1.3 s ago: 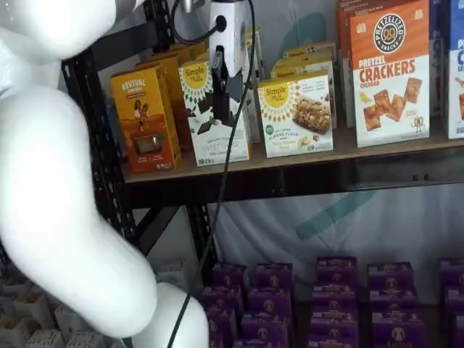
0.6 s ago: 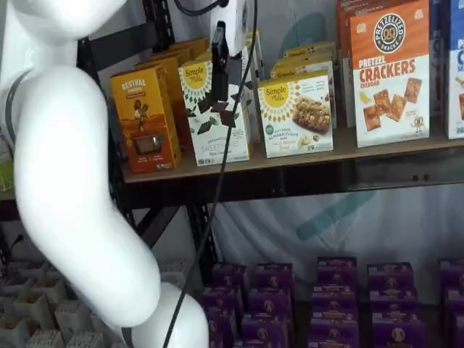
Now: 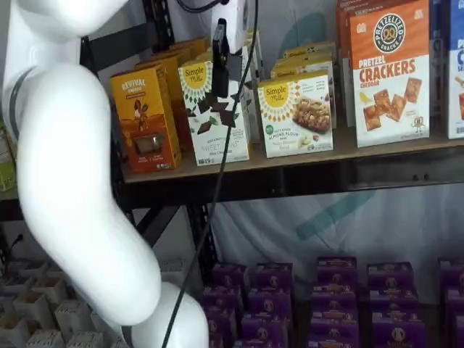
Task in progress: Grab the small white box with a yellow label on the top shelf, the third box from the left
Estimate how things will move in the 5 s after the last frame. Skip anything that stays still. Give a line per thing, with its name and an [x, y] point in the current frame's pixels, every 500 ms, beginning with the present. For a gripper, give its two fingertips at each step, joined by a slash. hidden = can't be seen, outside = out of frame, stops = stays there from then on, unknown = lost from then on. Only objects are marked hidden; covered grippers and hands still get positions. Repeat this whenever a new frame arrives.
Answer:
gripper: [220, 94]/[232, 80] [223, 95]/[236, 80] [227, 95]/[239, 80] [234, 89]/[245, 69] [243, 88]/[253, 67] [251, 94]/[261, 72] [256, 93]/[265, 72] [269, 97]/[276, 79] [273, 101]/[279, 88] [270, 104]/[277, 93] [267, 107]/[274, 96]

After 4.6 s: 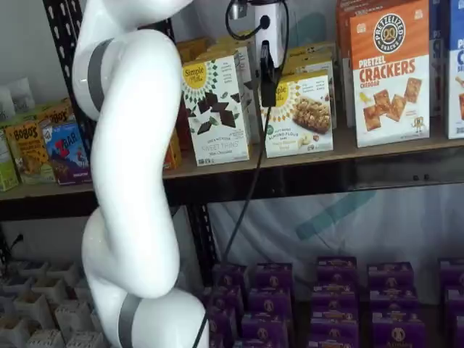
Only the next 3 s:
white and yellow almond flour bar box: [296, 114] [296, 114] [295, 114] [293, 115] [291, 115] [286, 117] [281, 123]
gripper: [269, 105]/[276, 94] [267, 108]/[274, 96] [268, 108]/[273, 100] [269, 108]/[272, 101] [267, 106]/[270, 101] [262, 107]/[265, 102] [254, 112]/[258, 107]

